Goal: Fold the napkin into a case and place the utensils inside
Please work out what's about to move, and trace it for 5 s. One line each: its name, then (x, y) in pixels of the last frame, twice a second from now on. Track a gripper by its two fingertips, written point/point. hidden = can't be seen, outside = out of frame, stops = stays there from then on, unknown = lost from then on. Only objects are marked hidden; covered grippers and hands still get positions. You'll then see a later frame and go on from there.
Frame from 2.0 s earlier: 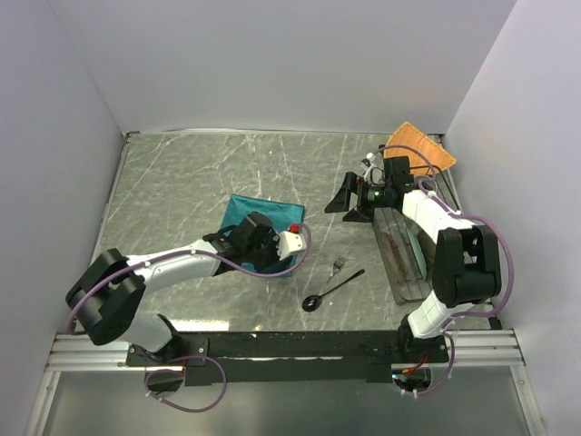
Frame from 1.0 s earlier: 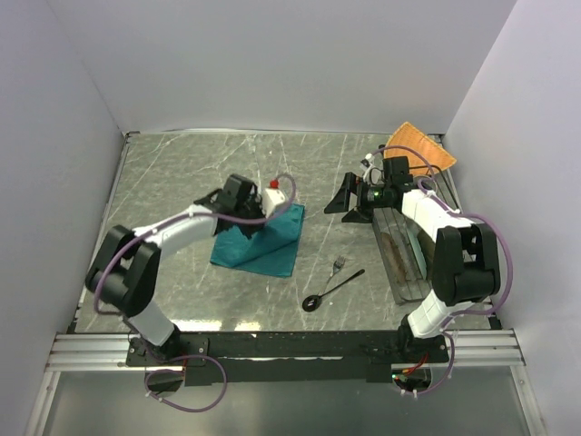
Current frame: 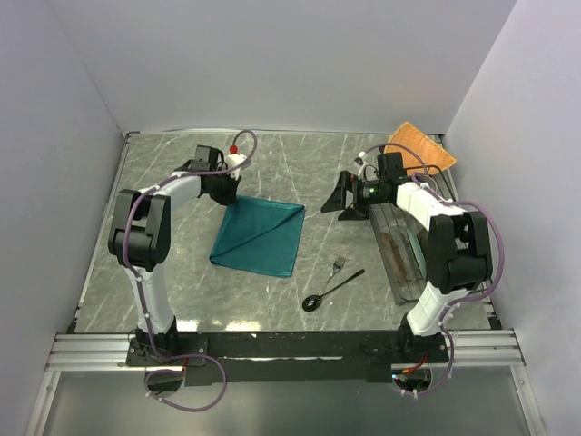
robot's left gripper: (236, 202)/(236, 202) (235, 202)/(235, 202) (231, 202)/(232, 202) (213, 188)/(228, 192) (195, 179)/(220, 184) (223, 223)/(238, 218) (222, 213)/(238, 210) (225, 227)/(239, 224) (247, 240)/(254, 235) (247, 242)/(252, 236) (237, 250)/(242, 243)
robot's right gripper: (322, 210)/(338, 218) (321, 212)/(336, 219) (317, 211)/(331, 216) (316, 205)/(332, 210) (298, 190)/(314, 192) (264, 205)/(279, 206) (273, 211)/(289, 207) (271, 198)/(287, 194) (267, 211)/(282, 212) (268, 214)/(282, 218) (276, 208)/(287, 217)

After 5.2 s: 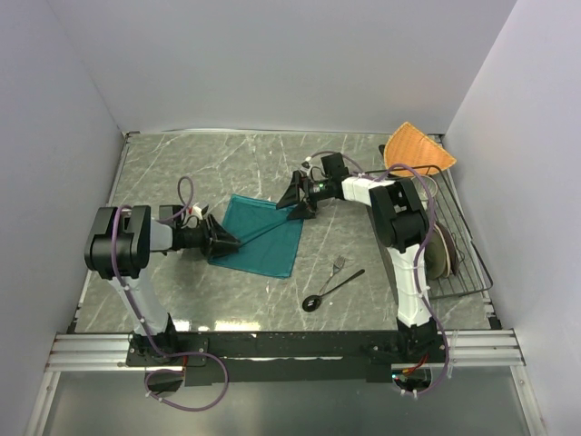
teal cloth napkin: (258, 236) (258, 236) (258, 236) (258, 236) (258, 237) (257, 238) (257, 239) (257, 239) (257, 239) (256, 242) (252, 254)
robot's left gripper: (237, 250)/(240, 242) (230, 223)/(235, 220) (218, 226)/(226, 226) (214, 226)/(223, 227) (219, 186)/(229, 194) (221, 206)/(228, 212) (202, 213)/(211, 218) (200, 236)/(210, 239) (203, 242)/(213, 246) (201, 244)/(209, 248) (197, 241)/(205, 245)
robot's right gripper: (277, 208)/(288, 218) (280, 209)/(289, 215) (283, 194)/(295, 194) (285, 207)/(298, 206) (286, 208)/(298, 206) (290, 214)/(298, 213) (296, 247)/(303, 247) (294, 225)/(304, 224) (285, 204)/(299, 205) (291, 218)/(291, 218) (294, 251)/(294, 251)

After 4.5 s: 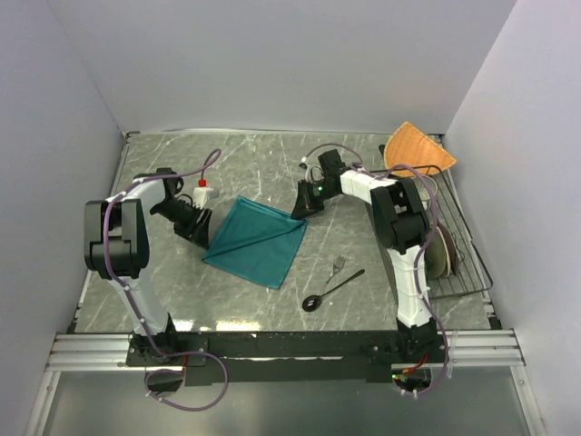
teal cloth napkin: (256, 243) (251, 255) (249, 263) stops
robot's left gripper: (201, 244)/(209, 248) (196, 240)/(205, 243) (226, 212)/(232, 217) (249, 217)/(252, 220) (255, 221)/(257, 224) (257, 227)/(257, 227) stops
robot's right gripper: (291, 219)/(291, 219) (294, 253)/(294, 253) (296, 256)/(302, 257) (286, 209)/(296, 211) (273, 216)/(286, 219) (267, 215)/(278, 218) (265, 219)/(272, 221) (266, 215)/(274, 218) (267, 207)/(278, 212) (260, 213)/(270, 215) (264, 221)/(270, 222)

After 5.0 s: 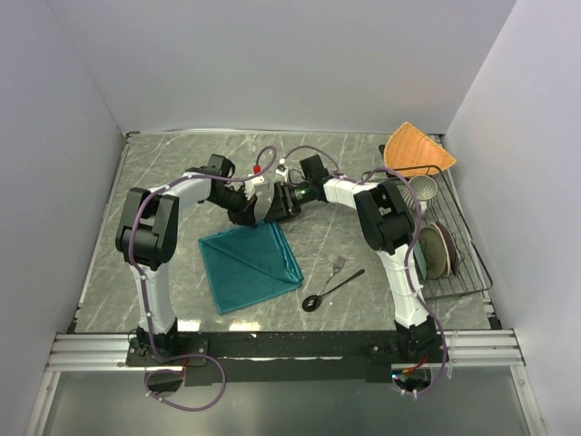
teal cloth napkin: (250, 264) (250, 264) (250, 263) (251, 262) (251, 261) (253, 260) (255, 259) (257, 258) (257, 242) (255, 195) (251, 173)
robot's left gripper: (257, 226)/(257, 226) (258, 225)/(258, 225) (221, 219)/(227, 226) (218, 224)/(221, 230) (219, 228)/(222, 233) (219, 228)/(221, 233) (218, 239)/(219, 241) (216, 240)/(217, 243) (213, 228)/(213, 228) (209, 184)/(209, 184) (204, 164)/(204, 164)
robot's right gripper: (264, 222)/(270, 222) (267, 226)/(268, 226) (266, 223)/(266, 223) (265, 224)/(265, 224) (265, 223)/(265, 223) (264, 222)/(264, 222) (265, 220)/(265, 220) (266, 219)/(266, 219) (272, 211)/(272, 211) (273, 158)/(273, 158) (272, 153)/(272, 153)

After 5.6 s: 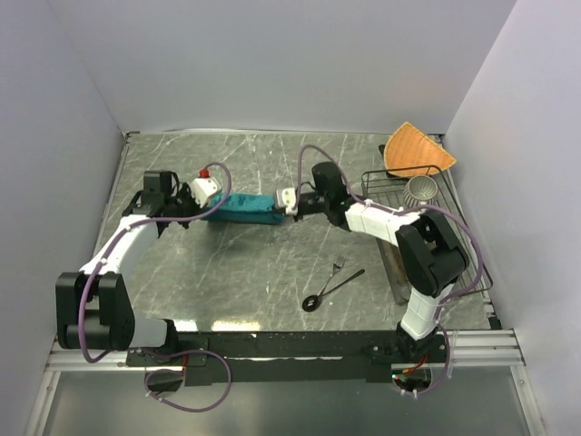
teal cloth napkin: (244, 208) (245, 224) (249, 235) (250, 242) stops
robot's left gripper: (199, 211)/(199, 211) (206, 250)/(206, 250) (208, 261)/(208, 261) (205, 264)/(208, 271) (198, 224)/(210, 242) (206, 203)/(218, 209) (210, 212)/(221, 215) (219, 211)/(220, 212) (217, 215)/(217, 215) (211, 216)/(211, 216) (211, 214)/(214, 215)
robot's right gripper: (266, 211)/(266, 211) (272, 245)/(272, 245) (276, 261)/(276, 261) (281, 270)/(279, 267) (292, 272)/(279, 248) (292, 205)/(299, 200) (290, 208)/(296, 208) (288, 210)/(292, 210) (286, 211)/(286, 211) (285, 211)/(285, 211) (282, 212)/(293, 212)

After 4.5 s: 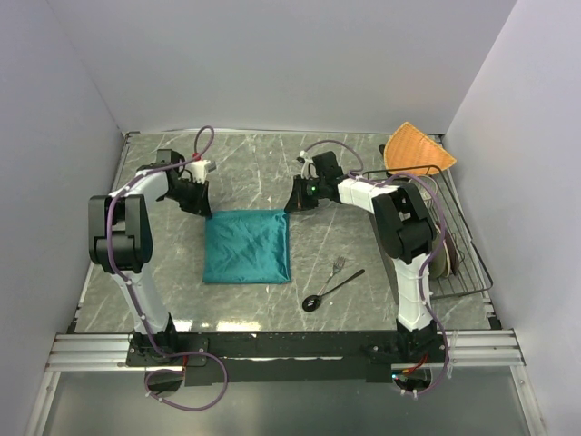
robot's left gripper: (212, 216)/(212, 216) (211, 214)/(214, 215) (213, 214)/(216, 215) (206, 209)/(216, 212) (220, 208)/(230, 209) (232, 225)/(238, 219) (227, 229)/(232, 222) (224, 229)/(229, 222) (224, 218)/(230, 214) (219, 205)/(228, 205) (216, 207)/(226, 208)
robot's right gripper: (285, 211)/(285, 211) (282, 212)/(293, 212) (279, 207)/(289, 207) (277, 209)/(289, 210) (270, 193)/(283, 196) (260, 220)/(272, 228) (266, 220)/(277, 229) (275, 220)/(286, 229) (283, 208)/(293, 213) (285, 209)/(297, 212) (281, 211)/(290, 213)

